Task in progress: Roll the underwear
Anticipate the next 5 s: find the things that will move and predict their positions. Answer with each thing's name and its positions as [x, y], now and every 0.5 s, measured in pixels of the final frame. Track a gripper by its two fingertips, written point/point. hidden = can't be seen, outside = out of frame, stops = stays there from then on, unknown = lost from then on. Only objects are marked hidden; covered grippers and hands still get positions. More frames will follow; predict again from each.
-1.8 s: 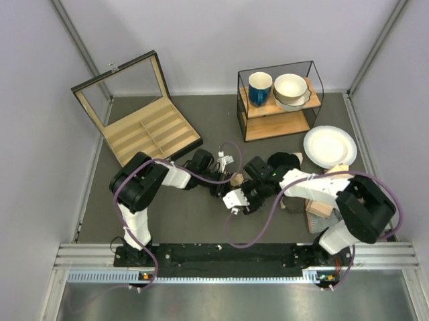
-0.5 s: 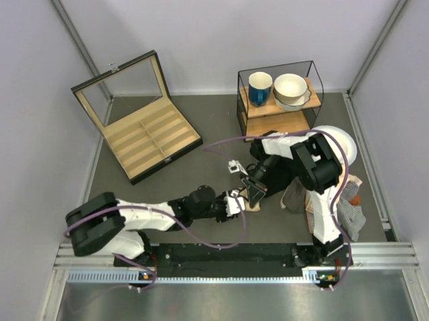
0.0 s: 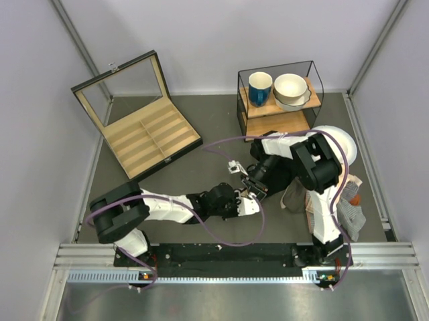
robot's left gripper: [241, 208]/[241, 208] [246, 204]/[246, 204] [245, 202]/[245, 202] [235, 199]/[239, 201] [220, 195]/[226, 200] [232, 199]/[237, 202] [240, 202]/[243, 204] [239, 198]/[247, 202] [232, 198]/[244, 203] [244, 204]/[250, 208] [246, 207]/[246, 207]
robot's right gripper: [252, 208]/[251, 206] [265, 183]/[265, 178] [262, 209]/[256, 196] [254, 198]/[252, 194] [252, 204]/[251, 202] [253, 207]/[253, 205] [254, 207]/[253, 206] [254, 207]/[253, 206] [254, 207]/[253, 206] [254, 207]/[253, 206] [254, 205]/[253, 201]

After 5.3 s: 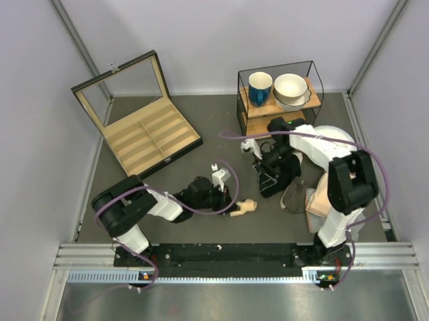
beige underwear: [243, 207] [223, 193] hidden [162, 124] [156, 118] [154, 107] [156, 109] [157, 115] [156, 118] stops
robot's left gripper: [238, 207]/[238, 207] [209, 178]/[210, 178] [169, 130]/[170, 130] [157, 124]/[158, 124] [152, 118]/[153, 118] [148, 107]/[149, 107] [153, 112]/[154, 113] [152, 115]/[153, 115] [147, 121]/[154, 123] [143, 111]/[154, 112] [139, 116]/[159, 118]
robot's right gripper: [259, 190]/[259, 183] [266, 183]/[266, 175] [265, 183]/[265, 175] [264, 184]/[265, 176] [264, 184]/[265, 176] [264, 186]/[265, 178] [265, 186]/[265, 178] [265, 186]/[265, 178] [265, 186]/[265, 179] [265, 187]/[266, 179] [270, 169]/[273, 158]

